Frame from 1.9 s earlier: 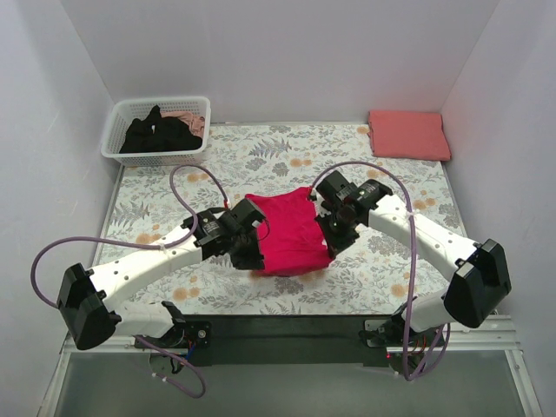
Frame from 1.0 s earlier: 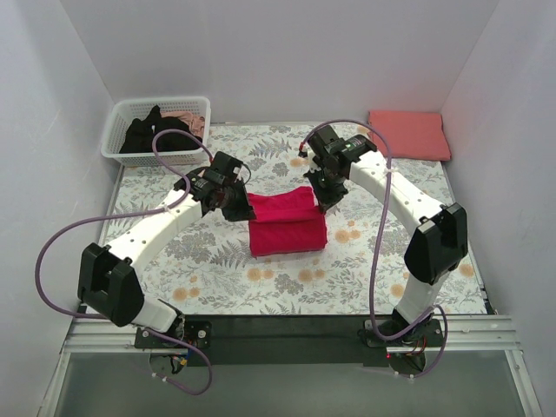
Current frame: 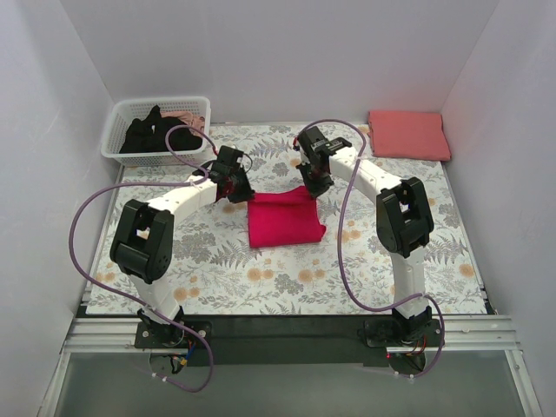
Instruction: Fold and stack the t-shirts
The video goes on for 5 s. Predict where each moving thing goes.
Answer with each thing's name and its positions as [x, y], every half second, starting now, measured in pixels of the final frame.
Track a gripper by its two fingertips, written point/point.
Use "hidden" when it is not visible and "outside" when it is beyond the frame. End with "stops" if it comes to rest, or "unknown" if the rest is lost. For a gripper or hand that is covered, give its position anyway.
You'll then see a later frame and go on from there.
bright red t-shirt: [284, 219] [284, 218] [284, 218] [284, 218] [282, 210] [281, 209] [280, 205] stops
robot's left gripper: [251, 198]/[253, 197] [250, 204]/[252, 203] [237, 193]/[255, 186] [256, 219]/[263, 217] [253, 189]/[262, 186] [253, 183]/[265, 177] [251, 181]/[259, 173] [247, 174]/[259, 164] [263, 225]/[267, 222] [256, 233]/[259, 231] [248, 230]/[250, 227]
robot's right gripper: [314, 197]/[314, 197] [313, 199]/[313, 199] [313, 188]/[321, 186] [302, 212]/[304, 211] [303, 186]/[306, 186] [294, 175]/[299, 175] [301, 181]/[304, 182] [305, 172]/[308, 173] [280, 216]/[282, 217] [292, 224]/[294, 225] [305, 225]/[306, 226]

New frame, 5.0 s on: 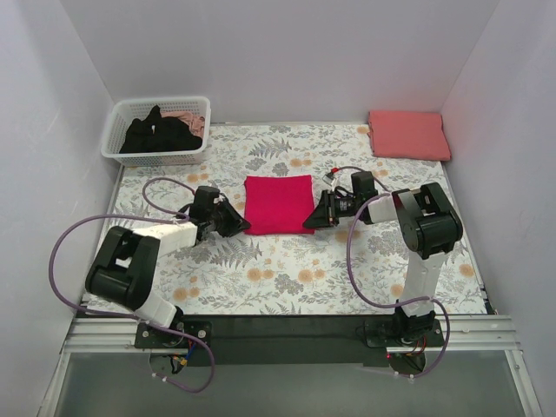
bright red t-shirt: [279, 205] [279, 205] [279, 205] [279, 205] [279, 205] [279, 205] [280, 205] [287, 198] [312, 170] [337, 146] [370, 133]
robot's left gripper: [248, 227]/[251, 225] [238, 231]/[248, 223] [280, 214]/[300, 219] [303, 227]/[316, 237] [310, 230]/[311, 232] [308, 232]/[309, 233] [309, 228]/[311, 229] [308, 226]/[320, 232] [234, 181]/[261, 176] [199, 228]/[224, 217] [201, 230]/[225, 219]
robot's right gripper: [302, 224]/[304, 225] [312, 223]/[314, 224] [336, 207]/[354, 211] [341, 218]/[361, 224] [328, 219]/[345, 227] [306, 215]/[317, 222] [298, 221]/[306, 225] [304, 220]/[304, 220] [336, 169]/[336, 169] [365, 136]/[365, 136] [398, 124]/[398, 124]

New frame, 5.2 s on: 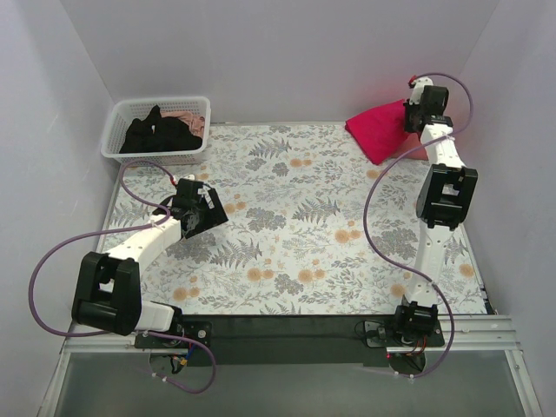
bright red t-shirt: [381, 129] [392, 134] [397, 136] [396, 136] [397, 136] [397, 136] [396, 136] [392, 139] stops
robot's right gripper: [407, 124]/[407, 124] [420, 147]/[420, 147] [420, 147]/[425, 149] [417, 121]/[431, 122] [371, 153]/[387, 146] [372, 157]/[379, 151] [378, 150]/[378, 150] [361, 156]/[363, 154] [375, 132]/[377, 132] [408, 142]/[410, 142] [403, 144]/[413, 146]

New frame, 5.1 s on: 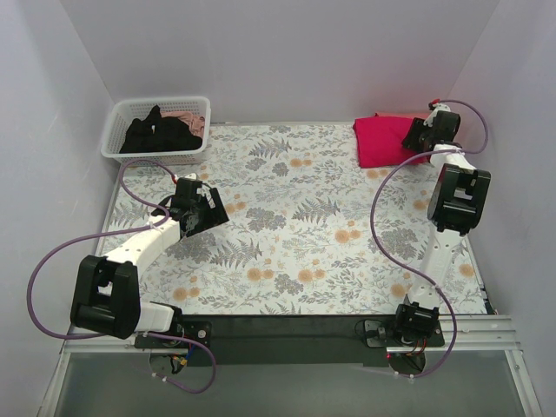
robot's right gripper: [404, 142]/[416, 145] [411, 137]/[427, 143] [408, 139]/[417, 143] [407, 140]/[418, 145] [406, 142]/[411, 144] [408, 141]/[408, 141] [422, 126]/[422, 126] [424, 136]/[434, 138] [416, 119]/[432, 121] [382, 140]/[392, 140] [371, 148]/[382, 149]

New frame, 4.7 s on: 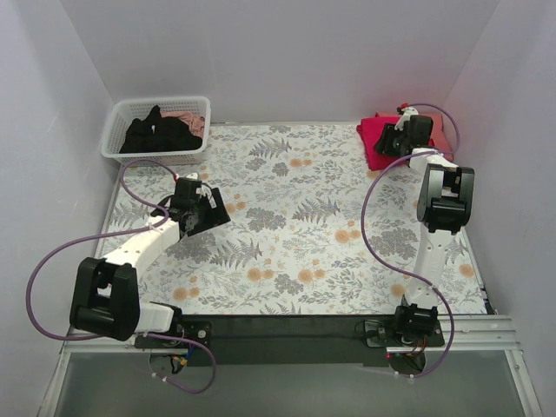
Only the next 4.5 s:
robot's left gripper: [206, 227]/[229, 218] [206, 220]/[229, 211] [206, 219]/[230, 210] [207, 220]/[230, 211] [207, 223]/[231, 214] [207, 224]/[230, 215] [207, 223]/[230, 214] [204, 216]/[228, 207] [182, 209]/[210, 195] [152, 212]/[181, 195]
robot's right gripper: [374, 147]/[384, 148] [374, 145]/[387, 148] [398, 153]/[408, 160] [414, 153]/[420, 164] [415, 152]/[419, 161] [416, 161]/[416, 161] [416, 166]/[417, 169] [416, 166]/[423, 180] [415, 164]/[440, 178] [395, 190]/[427, 195]

